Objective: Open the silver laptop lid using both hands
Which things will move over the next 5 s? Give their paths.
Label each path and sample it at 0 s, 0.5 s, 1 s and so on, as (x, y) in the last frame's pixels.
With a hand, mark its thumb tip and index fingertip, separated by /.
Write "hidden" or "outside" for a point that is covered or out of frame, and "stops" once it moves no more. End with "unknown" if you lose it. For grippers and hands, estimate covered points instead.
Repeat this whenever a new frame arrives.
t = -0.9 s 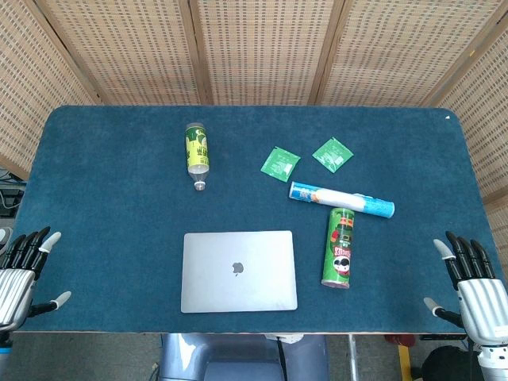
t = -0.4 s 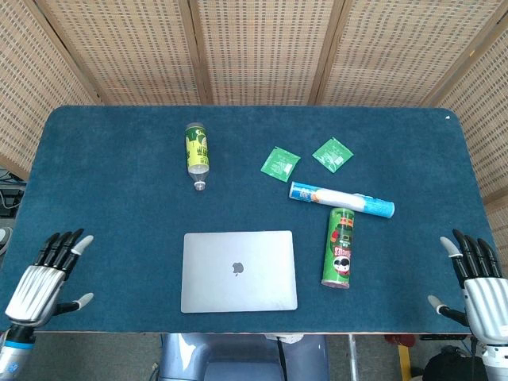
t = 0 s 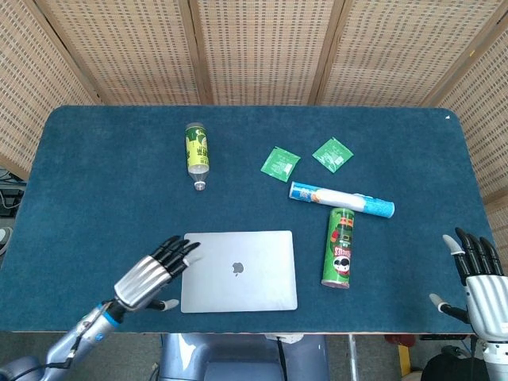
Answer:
silver laptop: (239, 271) (239, 271) (239, 271) (239, 271) (239, 269) (240, 258) (243, 239) (242, 235) (240, 234) stops
left robot hand: (177, 302)/(200, 256) (215, 312)/(250, 273) (228, 317)/(265, 280) (234, 318)/(271, 281) (237, 312)/(272, 278) (240, 299)/(270, 270) (245, 269)/(273, 237) (243, 260)/(269, 225) (238, 252)/(262, 215) (234, 247)/(256, 207) (232, 244)/(253, 203)
right robot hand: (432, 295)/(444, 236) (432, 294)/(446, 234) (434, 294)/(447, 233) (435, 294)/(449, 233) (435, 293)/(450, 233) (434, 294)/(448, 233) (401, 291)/(393, 246) (343, 294)/(333, 268) (318, 286)/(306, 262) (302, 279)/(291, 258) (301, 277)/(288, 258)

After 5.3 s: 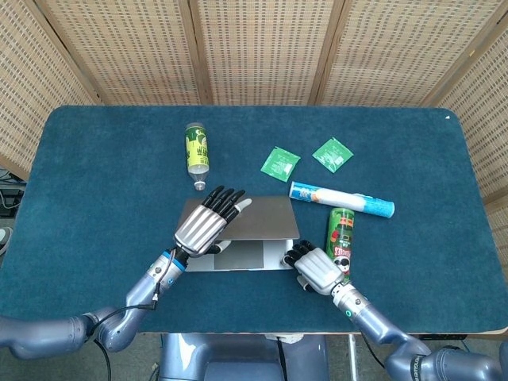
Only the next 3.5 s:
silver laptop: (238, 233) (238, 233) (238, 230) (238, 221) (237, 215) stops
left robot hand: (229, 241)/(251, 200) (217, 227)/(236, 183) (209, 198)/(222, 154) (202, 179)/(214, 137) (192, 168)/(202, 125) (184, 171)/(197, 127) (147, 186)/(157, 137) (83, 233)/(71, 173)
right robot hand: (298, 278)/(284, 260) (295, 277)/(282, 260) (294, 278)/(281, 262) (293, 280)/(279, 264) (293, 280)/(279, 264) (291, 273)/(278, 255) (321, 252)/(311, 225) (396, 256)/(395, 203)

